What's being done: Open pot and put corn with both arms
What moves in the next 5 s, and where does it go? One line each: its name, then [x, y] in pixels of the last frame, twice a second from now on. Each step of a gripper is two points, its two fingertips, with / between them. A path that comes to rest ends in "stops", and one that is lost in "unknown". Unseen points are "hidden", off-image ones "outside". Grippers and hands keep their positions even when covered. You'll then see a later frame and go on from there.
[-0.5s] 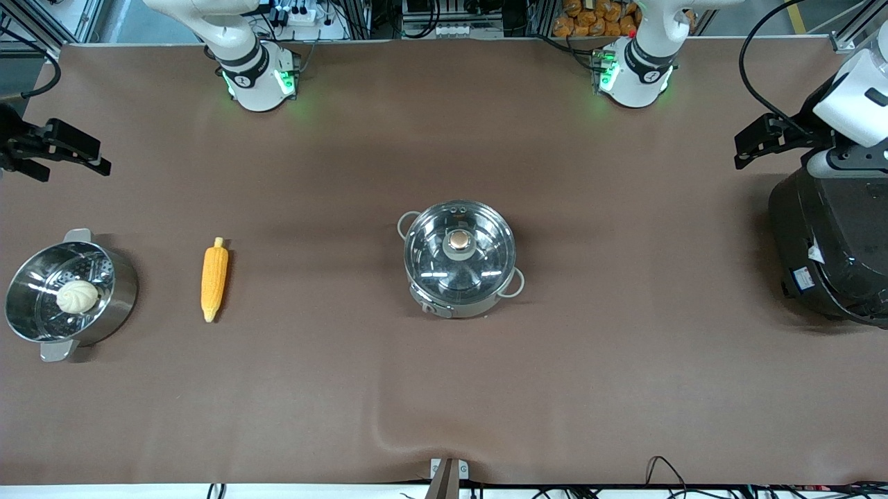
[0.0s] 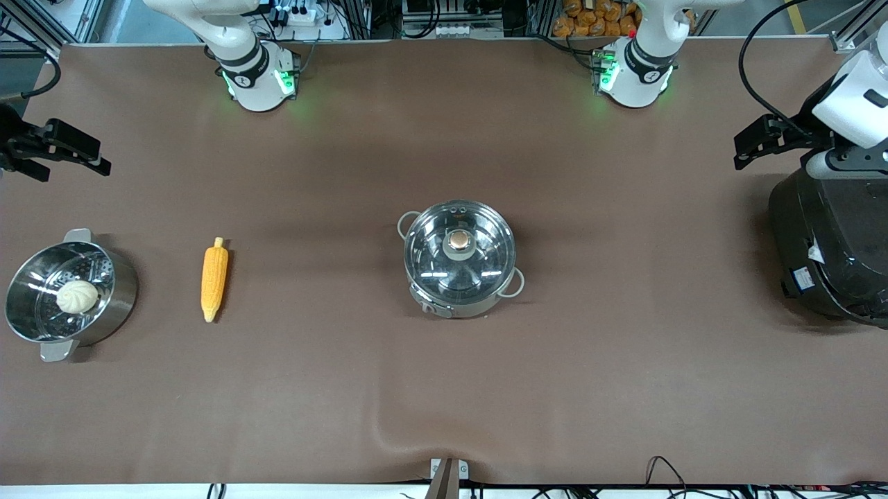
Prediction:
robot's left gripper: [738, 166]/[799, 166] [679, 198]/[735, 196] [534, 236]/[581, 226] [459, 245]/[501, 232] [447, 253]/[487, 239] [447, 254]/[487, 240] [444, 252]/[482, 239] [445, 251]/[481, 240] [443, 248]/[476, 238] [447, 248]/[472, 240] [448, 248]/[469, 241]
robot's right gripper: [52, 176]/[108, 170] [42, 176]/[100, 172] [43, 175]/[100, 174] [64, 193]/[118, 193] [123, 232]/[169, 233] [166, 244]/[207, 245] [187, 263]/[224, 262] [193, 272]/[228, 272] [203, 275]/[222, 274] [219, 273]/[231, 273] [202, 264]/[217, 263]

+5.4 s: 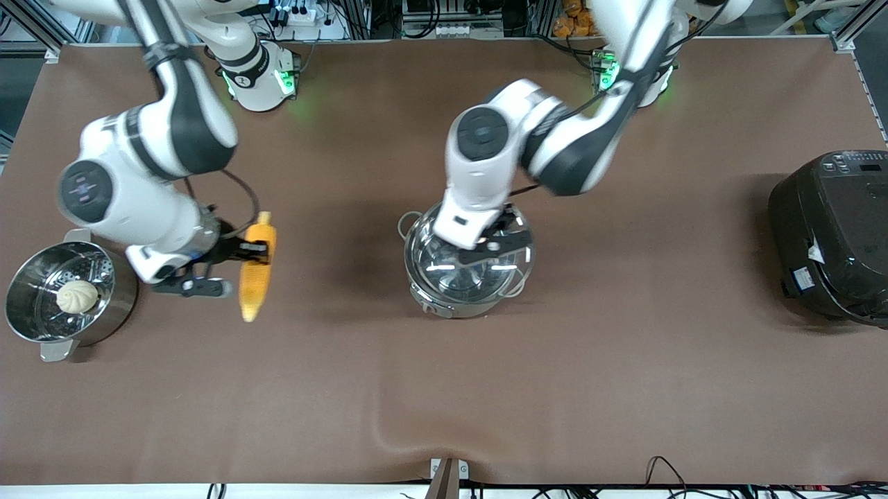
yellow corn cob: [255, 268] [356, 247] [393, 250] [424, 255] [450, 259] stops
glass pot lid with knob: [472, 252] [605, 245] [626, 253] [639, 262] [649, 270] [647, 270] [645, 270] stops
robot's left gripper: [463, 244]/[486, 237] [597, 239]/[624, 234] [654, 250]/[679, 245] [651, 262]/[674, 260] [643, 265]/[664, 264] [642, 265]/[662, 264] [642, 265]/[662, 264] [642, 265]/[662, 264] [636, 265]/[663, 264] [643, 275]/[684, 273] [677, 266]/[728, 263]
robot's right gripper: [250, 259]/[265, 259] [346, 235]/[362, 235] [437, 245]/[452, 245] [447, 249]/[461, 249] [429, 245]/[461, 249] [312, 250]/[357, 262] [191, 259]/[240, 266] [94, 220]/[147, 224] [48, 189]/[103, 197] [48, 190]/[103, 197] [48, 178]/[104, 185]

